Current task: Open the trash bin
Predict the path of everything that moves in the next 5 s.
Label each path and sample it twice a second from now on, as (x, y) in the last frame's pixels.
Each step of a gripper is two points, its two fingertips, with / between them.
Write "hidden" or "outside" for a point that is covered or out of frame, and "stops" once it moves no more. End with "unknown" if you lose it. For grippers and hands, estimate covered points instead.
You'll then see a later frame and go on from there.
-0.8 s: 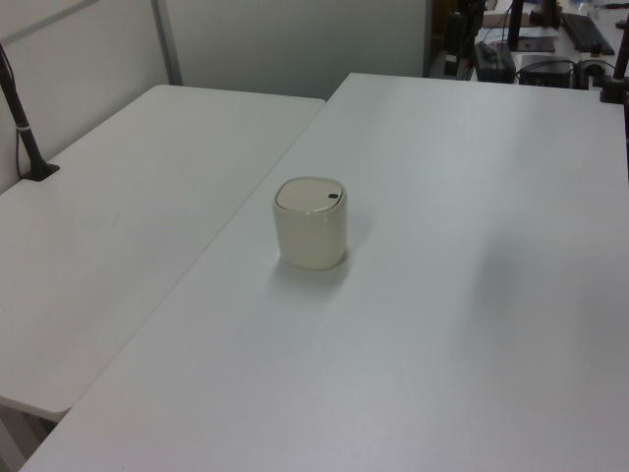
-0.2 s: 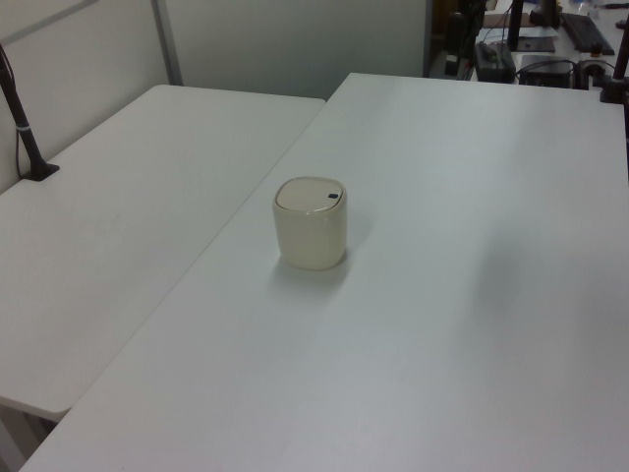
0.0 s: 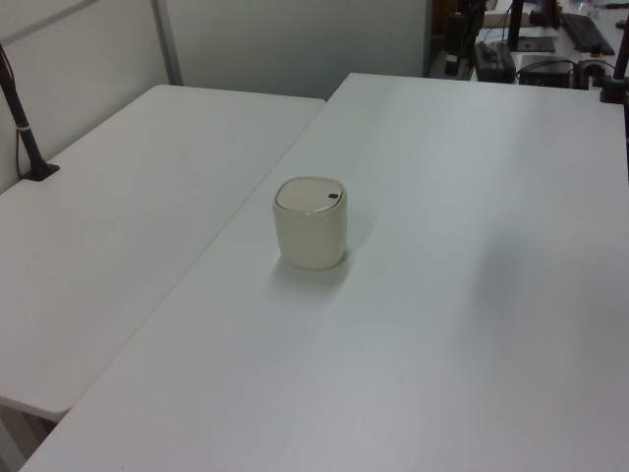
cream trash bin lid: (309, 194) (309, 194) (309, 194) (309, 194) (309, 194) (309, 194) (308, 194) (295, 182) (284, 169) stops
gripper: (465, 59)/(451, 75) (459, 73)/(451, 90) (422, 99)/(414, 108) (366, 134)/(366, 134) (350, 168)/(350, 168) (335, 181)/(334, 181) (329, 196)/(328, 196) (325, 180)/(325, 180) (360, 120)/(360, 120) (422, 91)/(421, 91) (483, 66)/(470, 74)

